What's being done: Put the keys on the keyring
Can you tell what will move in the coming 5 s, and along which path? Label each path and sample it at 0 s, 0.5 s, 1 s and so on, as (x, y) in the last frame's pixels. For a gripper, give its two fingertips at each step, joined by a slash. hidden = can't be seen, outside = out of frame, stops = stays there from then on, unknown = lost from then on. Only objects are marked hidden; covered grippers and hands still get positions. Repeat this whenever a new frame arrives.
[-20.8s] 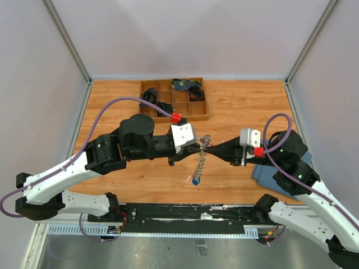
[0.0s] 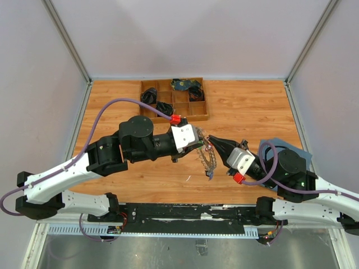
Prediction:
large keyring with tagged keys: (206, 152) (206, 150) (205, 148) (206, 147) (208, 145) (208, 143) (208, 144) (208, 152) (208, 161) stops
robot's left gripper: (203, 140)/(204, 144) (203, 141)/(203, 141) (203, 138)/(203, 138) (204, 133)/(204, 133) (204, 133)/(204, 133) (205, 134)/(205, 134) (194, 126)/(195, 128) (203, 137)/(205, 147) (208, 145)/(209, 152) (210, 150)/(210, 150) (209, 148)/(209, 148)
robot's right gripper: (207, 136)/(207, 136) (208, 137)/(208, 136) (208, 132)/(208, 132) (212, 127)/(213, 127) (214, 125)/(214, 125) (219, 121)/(219, 121) (213, 130)/(213, 130) (213, 144)/(214, 144) (210, 150)/(210, 150) (210, 150)/(211, 150) (220, 150)/(223, 143)

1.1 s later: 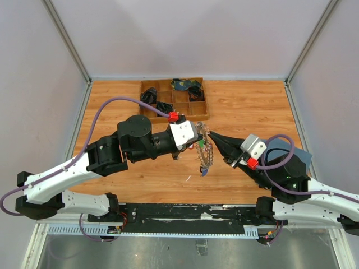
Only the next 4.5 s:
large keyring with tagged keys: (205, 148) (207, 146) (208, 144) (208, 142) (208, 146) (208, 154) (208, 163) (208, 163) (206, 163) (201, 163)
robot's left gripper: (203, 137)/(203, 137) (204, 133)/(204, 133) (205, 133)/(205, 133) (205, 134)/(205, 134) (194, 127)/(196, 131) (206, 140)/(208, 150) (209, 146)/(210, 152) (210, 151)/(210, 151) (208, 147)/(208, 147) (203, 150)/(203, 150)
robot's right gripper: (209, 131)/(209, 131) (213, 127)/(213, 127) (217, 123)/(217, 123) (218, 122)/(218, 122) (213, 134)/(213, 134) (212, 146)/(212, 146) (209, 150)/(209, 150) (211, 150)/(211, 149) (225, 148)/(228, 141) (207, 159)/(208, 154)

